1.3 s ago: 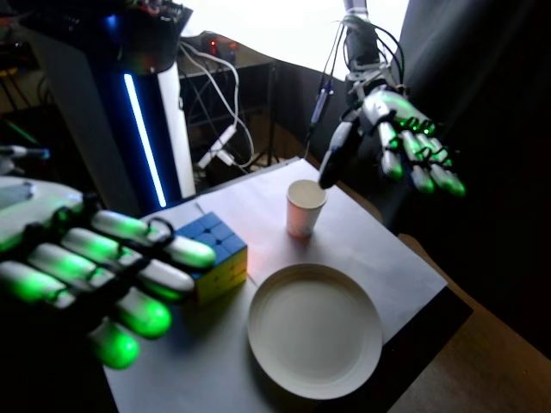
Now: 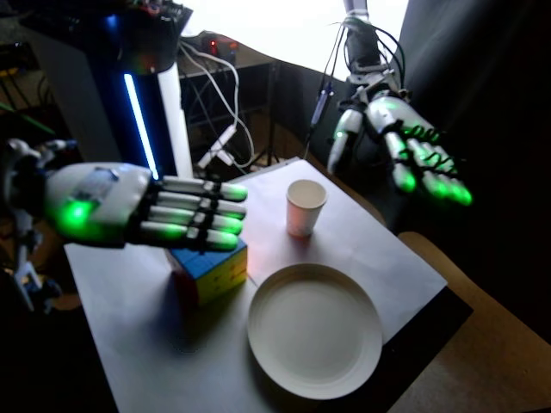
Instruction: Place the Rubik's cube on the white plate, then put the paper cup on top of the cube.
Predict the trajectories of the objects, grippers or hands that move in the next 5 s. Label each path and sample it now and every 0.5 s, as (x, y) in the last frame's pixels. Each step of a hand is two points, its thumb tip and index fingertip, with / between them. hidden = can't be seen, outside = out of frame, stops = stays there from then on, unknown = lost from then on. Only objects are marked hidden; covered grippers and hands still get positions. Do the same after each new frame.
Rubik's cube: (207, 258) (206, 256) (205, 254) (205, 252) (225, 256) (293, 277) (307, 285) (306, 307) (306, 329) (337, 313) (337, 313)
left robot hand: (176, 215)/(244, 194) (183, 217)/(247, 210) (189, 220)/(250, 226) (195, 222)/(252, 242) (211, 219)/(279, 221) (284, 241)/(350, 250) (290, 252)/(367, 291) (295, 257)/(373, 296) (300, 262)/(379, 300) (294, 261)/(371, 293) (221, 254)/(298, 273)
right robot hand: (332, 171)/(409, 188) (334, 173)/(410, 190) (336, 175)/(411, 192) (338, 177)/(412, 194) (338, 179)/(412, 194) (349, 181)/(425, 195) (352, 181)/(427, 193) (353, 182)/(427, 194) (354, 182)/(426, 195) (353, 183)/(424, 195) (354, 178)/(426, 186)

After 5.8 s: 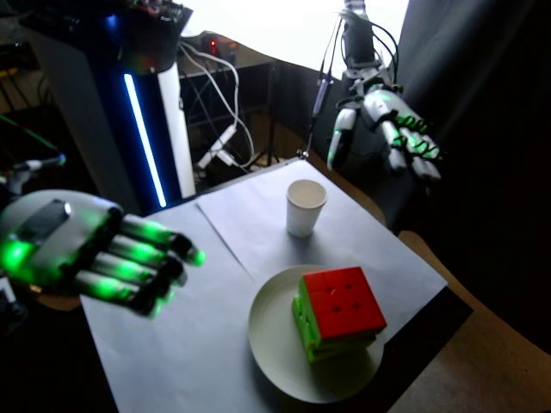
white paper cup: (305, 207) (305, 207) (305, 207) (304, 207) (303, 207) (306, 202) (309, 197) (321, 198) (341, 206) (354, 212) (353, 225)
left robot hand: (142, 250)/(202, 259) (139, 250)/(192, 260) (138, 253)/(195, 265) (138, 254)/(195, 267) (138, 255)/(195, 268) (138, 256)/(195, 268) stops
right robot hand: (331, 168)/(399, 170) (298, 153)/(358, 163) (283, 155)/(319, 176) (291, 167)/(312, 192) (298, 179)/(305, 209) (301, 177)/(306, 204) (303, 171)/(308, 194) (313, 170)/(322, 194) (326, 177)/(340, 201) (335, 181)/(359, 205) (338, 189)/(368, 219)

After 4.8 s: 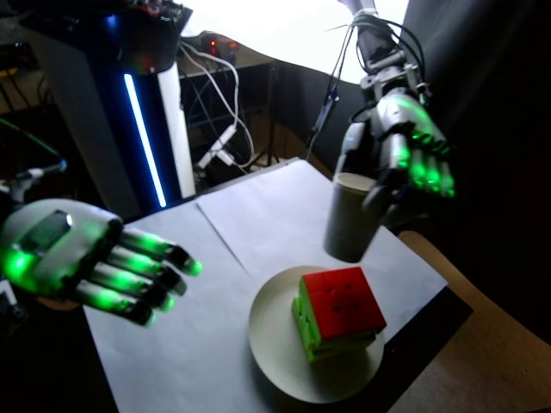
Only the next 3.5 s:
white paper cup: (353, 217) (354, 237) (356, 265) (362, 273) (371, 277) stops
left robot hand: (140, 257)/(199, 271) (140, 258)/(197, 273) (142, 258)/(201, 271) (142, 258)/(201, 271) (142, 258)/(201, 272) (143, 258)/(203, 271) (139, 253)/(202, 265) (135, 247)/(200, 259)
right robot hand: (338, 183)/(368, 209) (338, 199)/(369, 233) (336, 235)/(377, 273) (340, 244)/(378, 286) (348, 250)/(398, 300) (346, 250)/(402, 305) (337, 202)/(419, 229) (328, 153)/(435, 153)

